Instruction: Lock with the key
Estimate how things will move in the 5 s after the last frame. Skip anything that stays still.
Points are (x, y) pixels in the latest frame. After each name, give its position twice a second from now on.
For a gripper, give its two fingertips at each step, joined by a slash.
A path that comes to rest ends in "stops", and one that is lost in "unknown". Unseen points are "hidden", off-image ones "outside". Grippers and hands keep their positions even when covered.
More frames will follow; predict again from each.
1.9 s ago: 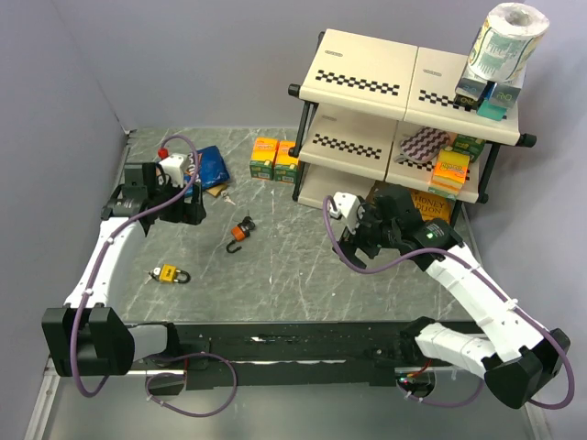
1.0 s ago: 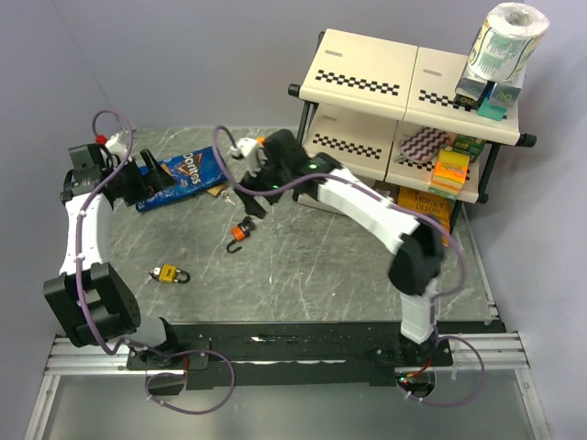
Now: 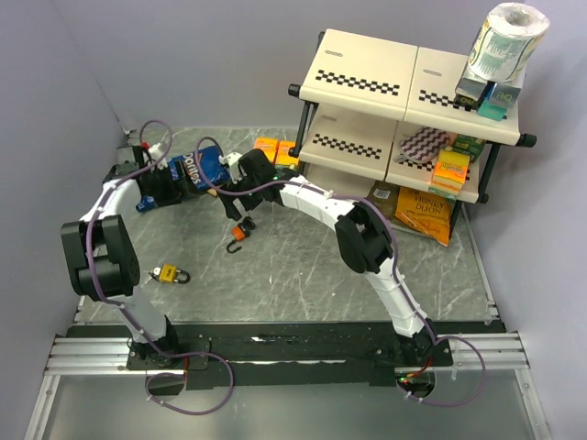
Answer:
orange padlock: (238, 236) (238, 236) (238, 236) (237, 238) (235, 244) (235, 245) (235, 245) (235, 245) (235, 245) (240, 248) (249, 234)
robot's left gripper: (180, 201)/(200, 193) (201, 197)/(216, 194) (203, 200)/(218, 197) (204, 202)/(220, 199) (202, 202)/(218, 198) (203, 203)/(218, 199) (202, 204)/(218, 199) (197, 204)/(212, 199) (196, 205)/(213, 199) (191, 206)/(208, 199) (197, 208)/(210, 213)
robot's right gripper: (229, 216)/(248, 200) (232, 213)/(251, 198) (238, 238)/(250, 218) (239, 248)/(240, 222) (251, 255)/(247, 238) (247, 253)/(243, 227) (240, 253)/(237, 228) (241, 256)/(237, 236) (241, 253)/(238, 239) (249, 257)/(246, 242) (252, 232)/(251, 215)

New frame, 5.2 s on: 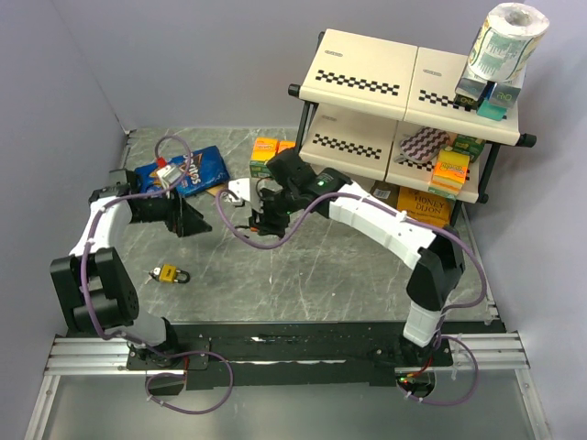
orange padlock: (252, 228) (262, 244) (268, 245) (273, 247) (275, 247) (277, 243) (279, 238) (278, 239) (278, 241) (282, 245) (283, 248)
black-headed keys: hidden hidden hidden hidden hidden (298, 245) (301, 241) hidden (303, 255) hidden (306, 258)
robot's left gripper: (202, 216)/(211, 227) (228, 229)/(228, 248) (238, 228)/(239, 248) (257, 242)/(257, 263) (262, 252)/(262, 252) (262, 246)/(262, 247) (264, 241)/(264, 241) (263, 239)/(263, 240) (265, 242)/(265, 243) (277, 249)/(277, 249) (274, 245)/(274, 246)
robot's right gripper: (260, 233)/(259, 216) (270, 248)/(271, 232) (278, 251)/(279, 234) (280, 254)/(281, 236) (280, 257)/(281, 239) (293, 247)/(298, 215) (294, 257)/(293, 222) (285, 249)/(283, 236) (281, 248)/(280, 239) (284, 255)/(283, 246) (286, 255)/(284, 239)

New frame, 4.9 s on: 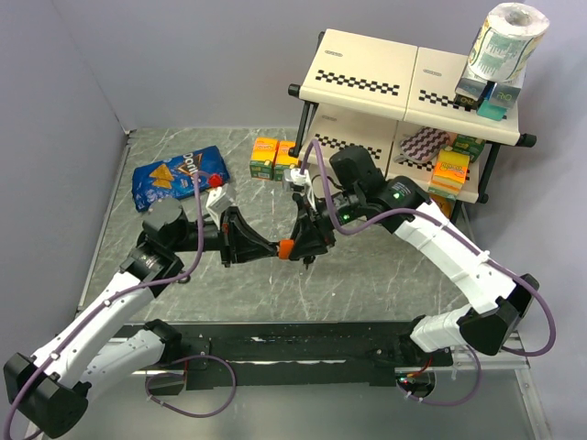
orange padlock: (285, 249) (277, 243) (276, 242) (278, 244) (275, 239) (272, 235) (271, 235) (272, 241) (275, 250) (273, 254) (272, 257)
black-headed keys: (308, 260) (299, 251) (304, 252) (301, 252) (332, 259) (368, 266) (388, 267) stops
robot's left gripper: (277, 250)/(277, 250) (264, 242)/(264, 242) (264, 243)/(264, 243) (264, 243)/(264, 243) (260, 231)/(260, 231) (260, 230)/(260, 231) (259, 236)/(259, 236) (262, 241)/(263, 241) (267, 251)/(267, 250) (271, 255)/(271, 255) (273, 256)/(273, 256)
robot's right gripper: (286, 257)/(285, 248) (293, 239)/(293, 218) (293, 247)/(292, 235) (295, 246)/(295, 246) (329, 260)/(329, 260) (369, 265)/(369, 265) (383, 266)/(386, 260) (364, 258)/(373, 235) (307, 253)/(313, 226) (280, 271)/(282, 243) (276, 266)/(277, 245)

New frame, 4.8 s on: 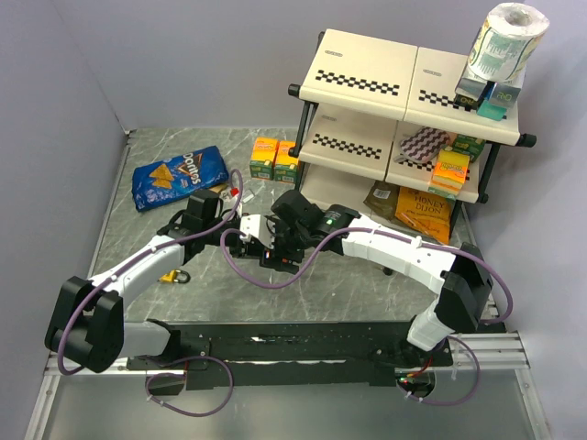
orange padlock: (272, 257) hidden hidden hidden hidden (363, 263) stops
robot's left gripper: (273, 257)/(273, 256) (274, 255)/(274, 255) (269, 252)/(276, 251) (240, 232)/(252, 227) (236, 226)/(250, 221) (233, 220)/(247, 214) (220, 209)/(236, 208) (205, 193)/(225, 198) (177, 216)/(194, 237) (167, 255)/(167, 285) (170, 252)/(167, 280)
robot's right gripper: (277, 270)/(278, 244) (276, 267)/(277, 245) (281, 263)/(283, 247) (329, 259)/(338, 249) (347, 263)/(360, 260) (356, 264)/(371, 264) (352, 263)/(373, 264) (341, 251)/(367, 249) (319, 227)/(343, 208) (313, 223)/(332, 198) (313, 231)/(331, 208)

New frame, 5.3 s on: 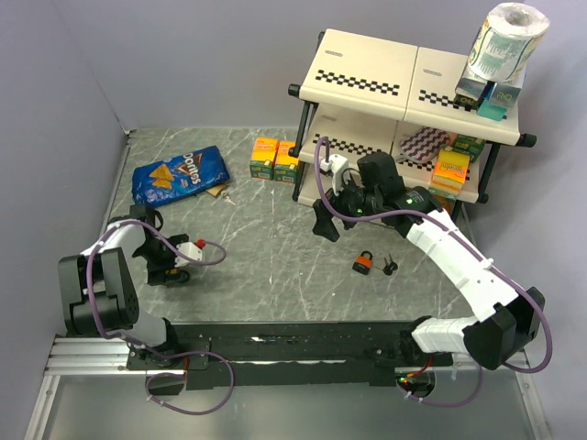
yellow padlock: (172, 274) (178, 257) (191, 223) (204, 191) (218, 194) (218, 192) (218, 192) hidden (239, 193) (278, 206) (280, 238)
robot's left gripper: (172, 259)/(169, 284) (180, 253)/(181, 267) (191, 197)/(202, 200) (203, 190)/(209, 181) (220, 195)/(224, 183) (222, 197)/(225, 184) (225, 195)/(226, 182) (226, 194)/(226, 181) (215, 198)/(217, 172) (223, 200)/(234, 212) (256, 225)/(258, 246)
robot's right gripper: (314, 230)/(332, 208) (313, 227)/(332, 205) (306, 191)/(330, 172) (263, 180)/(287, 165) (227, 188)/(253, 173) (221, 198)/(246, 184) (220, 198)/(240, 187) (220, 195)/(230, 190) (244, 203)/(253, 197) (283, 216)/(285, 205) (288, 246)/(287, 235)

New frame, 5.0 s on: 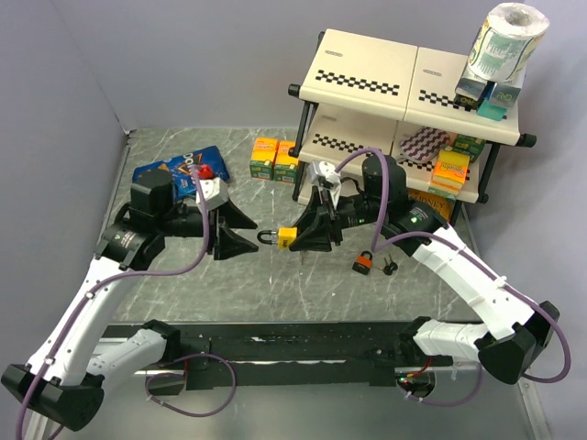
yellow padlock: (280, 237) (280, 241) (282, 239) (283, 241) (283, 247) (283, 247) (283, 245) (283, 245) (283, 245) (283, 248) (284, 253)
robot's left gripper: (256, 226)/(258, 246) (268, 246)/(268, 246) (268, 245)/(268, 245) (271, 248)/(271, 248) (270, 247)/(270, 248) (270, 247)/(270, 247) (271, 246)/(271, 246) (266, 241)/(266, 258) (270, 255)/(268, 270) (260, 258)/(259, 283) (274, 261)/(274, 270)
robot's right gripper: (288, 246)/(287, 235) (287, 253)/(284, 237) (292, 260)/(290, 225) (297, 254)/(299, 218) (295, 257)/(296, 222) (293, 259)/(293, 224) (286, 256)/(286, 236) (285, 253)/(285, 242) (286, 255)/(286, 244) (287, 250)/(286, 239) (287, 259)/(285, 247)

